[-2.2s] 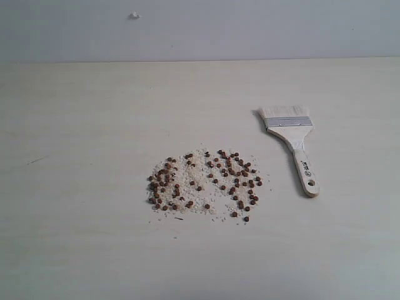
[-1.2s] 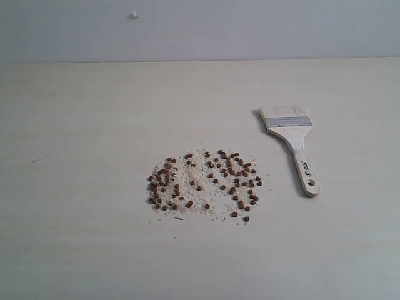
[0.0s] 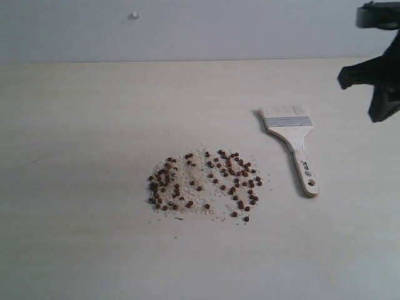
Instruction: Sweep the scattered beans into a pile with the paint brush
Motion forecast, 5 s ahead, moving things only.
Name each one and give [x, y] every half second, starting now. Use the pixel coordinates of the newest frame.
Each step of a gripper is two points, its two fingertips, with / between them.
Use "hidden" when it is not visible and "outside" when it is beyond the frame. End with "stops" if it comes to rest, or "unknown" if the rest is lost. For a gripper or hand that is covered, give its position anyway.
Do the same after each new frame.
robot's right gripper: [372, 117]/[372, 117] [296, 142]/[323, 138] [280, 146]/[311, 143] [279, 153]/[311, 152] [282, 157]/[312, 156] [286, 156]/[317, 153] [284, 150]/[312, 148] [285, 152]/[312, 150] [286, 152]/[312, 150] [285, 153]/[308, 151] [290, 152]/[304, 151]

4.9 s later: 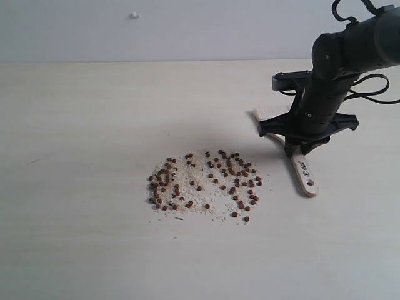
white paint brush: [290, 139] [297, 114] [308, 121] [300, 121] [281, 89] [251, 80] [239, 69] [237, 68] [235, 67] [228, 64] [201, 58]
robot's left gripper: outside outside outside outside outside [136, 21]/[142, 60] [215, 37]/[200, 72] [229, 46]/[212, 77] [238, 46]/[222, 74] [235, 54]/[231, 61] [223, 53]/[220, 60]
robot's right gripper: [288, 153]/[302, 152] [298, 131]/[312, 128] [323, 135]/[336, 128] [314, 135]/[328, 129] [294, 105]/[307, 99] [258, 89]/[270, 85] [250, 83]/[262, 80] [246, 82]/[257, 80] [243, 81]/[255, 79] [242, 80]/[253, 78] [231, 47]/[266, 39]

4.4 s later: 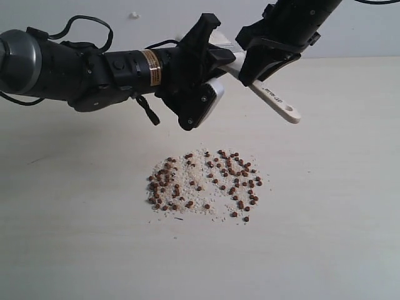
white paint brush: [234, 66] [206, 60] [179, 54] [159, 49] [152, 51] [157, 52] [171, 53] [184, 54] [191, 58] [193, 62] [197, 58]
robot's left gripper: [234, 57]/[228, 68] [228, 54]/[225, 61] [189, 57]/[190, 64] [168, 45]/[172, 51] [146, 43]/[148, 47] [179, 56]/[181, 61] [192, 56]/[194, 61] [194, 48]/[195, 52] [194, 55]/[196, 59] [199, 59]/[200, 63] [203, 54]/[205, 58]
robot's right gripper: [242, 80]/[254, 79] [232, 67]/[262, 61] outside outside outside outside [180, 5]/outside [180, 12]/[189, 3] [180, 5]/outside [183, 5]/[186, 2] [185, 2]/outside

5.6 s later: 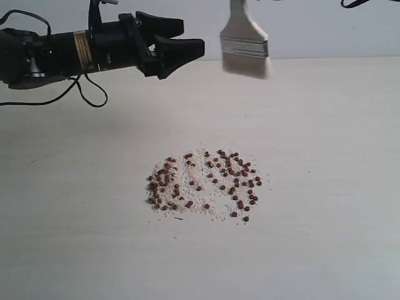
white paint brush: [242, 31] [306, 26] [278, 38] [271, 52] [298, 66] [350, 66] [354, 101] [310, 127] [277, 126] [259, 114] [278, 159]
robot's left gripper: [187, 28]/[206, 48] [104, 27]/[105, 27] outside outside outside outside stops
robot's right gripper: outside outside outside outside [274, 13]/[281, 9] outside [377, 49]/[388, 48] [301, 89]/[309, 87] [253, 100]/[260, 99] [264, 57]/[272, 56] [280, 118]/[288, 116]

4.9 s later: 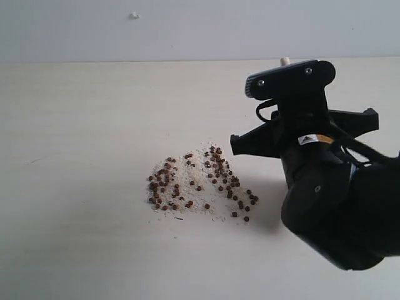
white paint brush: [283, 154] [260, 182] [220, 158] [208, 127] [194, 86] [242, 81] [278, 68] [277, 70] [247, 102] [198, 148] [121, 161]
robot's right gripper: [285, 110]/[293, 108] [266, 143]/[274, 141] [216, 124]/[224, 123] [213, 82]/[222, 81] [188, 52]/[197, 47] [229, 44]/[236, 37] [251, 39]/[256, 32] [264, 23]/[268, 18] [251, 49]/[254, 46] [178, 114]/[179, 110] [100, 106]/[105, 103]

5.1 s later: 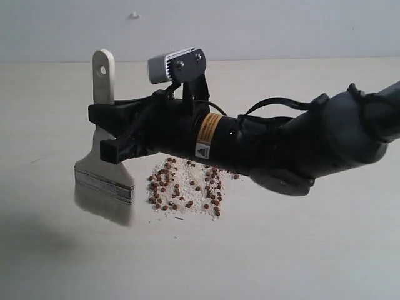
white paint brush: [104, 161] [126, 160] [157, 163] [195, 150] [157, 129] [170, 131] [189, 131] [163, 139] [177, 197] [188, 198] [198, 174]
brown beans and white grains: [192, 182] [192, 182] [195, 182] [206, 181] [206, 181] [208, 181] [210, 181] [210, 181] hidden [210, 180] [211, 176]
robot's right gripper: [91, 111]/[97, 108] [119, 114]/[126, 113] [154, 119]/[160, 118] [196, 104]/[202, 104] [164, 83]/[171, 84] [175, 95]/[182, 96] [202, 85]/[209, 86] [130, 92]/[137, 89] [157, 153]/[162, 146] [177, 155]/[182, 151] [182, 127]/[188, 123]

